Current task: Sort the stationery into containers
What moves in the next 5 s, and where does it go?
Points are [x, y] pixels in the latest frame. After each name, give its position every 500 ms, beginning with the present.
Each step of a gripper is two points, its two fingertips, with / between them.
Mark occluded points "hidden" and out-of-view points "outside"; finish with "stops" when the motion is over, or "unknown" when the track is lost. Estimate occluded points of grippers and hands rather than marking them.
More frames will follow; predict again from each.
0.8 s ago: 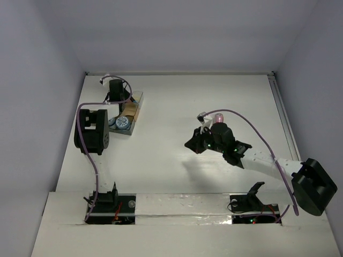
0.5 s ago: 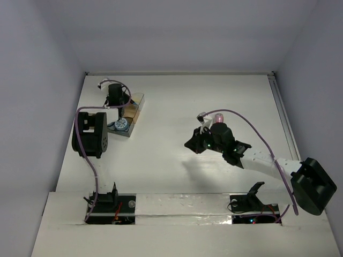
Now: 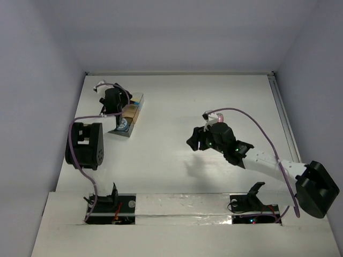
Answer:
pink-capped tube of pens: [218, 126] [218, 126] [218, 126] [208, 122] [170, 108] [137, 100] [122, 100] [125, 103] [123, 109] stops
left gripper: [119, 87]/[132, 96] [138, 103]/[145, 101] [130, 118]/[136, 118] [124, 127]/[129, 129] [118, 130]/[124, 131] [117, 130]/[123, 131] [119, 130]/[124, 131] [119, 130]/[124, 131] [118, 130]/[123, 131] [108, 130]/[122, 130] [113, 127]/[134, 128]
right gripper: [186, 142]/[195, 150] [211, 131]/[223, 134] [211, 127]/[223, 130] [201, 121]/[212, 123] [163, 107]/[173, 110] [130, 99]/[140, 104] [116, 100]/[127, 106] [118, 103]/[129, 109] [118, 109]/[128, 114] [130, 112]/[140, 118] [185, 116]/[191, 114]

